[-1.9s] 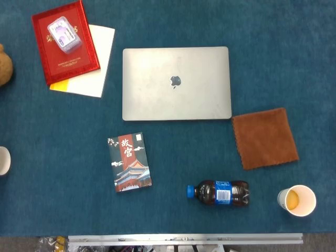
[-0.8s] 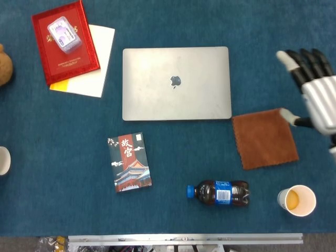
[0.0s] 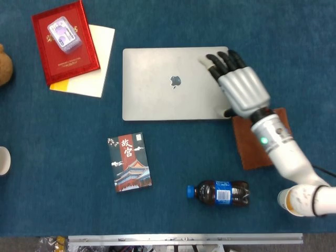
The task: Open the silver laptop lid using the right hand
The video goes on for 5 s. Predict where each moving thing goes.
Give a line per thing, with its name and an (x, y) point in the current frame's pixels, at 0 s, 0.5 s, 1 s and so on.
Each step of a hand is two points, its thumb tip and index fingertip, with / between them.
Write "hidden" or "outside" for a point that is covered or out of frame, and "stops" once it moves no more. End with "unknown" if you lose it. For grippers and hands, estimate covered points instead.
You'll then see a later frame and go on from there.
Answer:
silver laptop: (176, 83) (176, 83) (176, 83) (176, 83) (176, 83) (175, 80) (173, 76) (173, 73) (172, 70) stops
left robot hand: outside outside outside outside outside outside (0, 135)/(3, 102) (15, 139)/(25, 106) (40, 143)/(56, 111) (66, 142)/(86, 108) (86, 138)/(109, 104)
right robot hand: (217, 111)/(200, 59) (195, 119)/(173, 74) (184, 123)/(161, 81) (182, 121)/(159, 80) (179, 121)/(156, 80) (175, 118)/(153, 81) (171, 111)/(151, 79) (171, 104)/(150, 72) (171, 97)/(148, 64) (170, 92)/(147, 59) (170, 89)/(146, 56)

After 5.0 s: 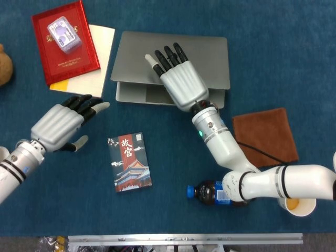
silver laptop: (171, 69) (171, 69) (170, 69) (171, 69) (172, 69) (172, 68) (172, 68) (172, 61) (172, 55) (173, 52) (173, 51)
left robot hand: (86, 138)/(109, 104) (98, 132)/(120, 101) (102, 129)/(124, 99) (104, 130)/(127, 101) (106, 131)/(128, 102) (106, 131)/(128, 102) (106, 131)/(127, 102) (105, 130)/(126, 100) (104, 130)/(125, 100) (103, 129)/(124, 100) (102, 128)/(123, 98)
right robot hand: (170, 89)/(146, 56) (169, 88)/(145, 55) (169, 87)/(144, 54) (170, 85)/(146, 51) (175, 77)/(151, 43) (184, 63)/(161, 27) (197, 44)/(177, 6) (210, 25)/(194, 0) (217, 11)/(204, 0) (228, 3)/(219, 0) (231, 1)/(224, 0)

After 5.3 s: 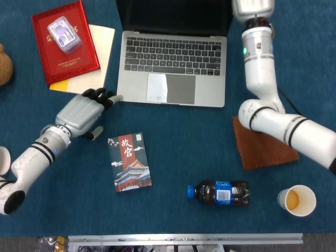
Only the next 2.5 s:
left robot hand: (101, 128)/(122, 97) (86, 114)/(103, 79) (46, 103)/(56, 62) outside outside outside
right robot hand: (234, 0)/(227, 0) (233, 12)/(229, 0) (274, 31)/(276, 0) outside outside outside

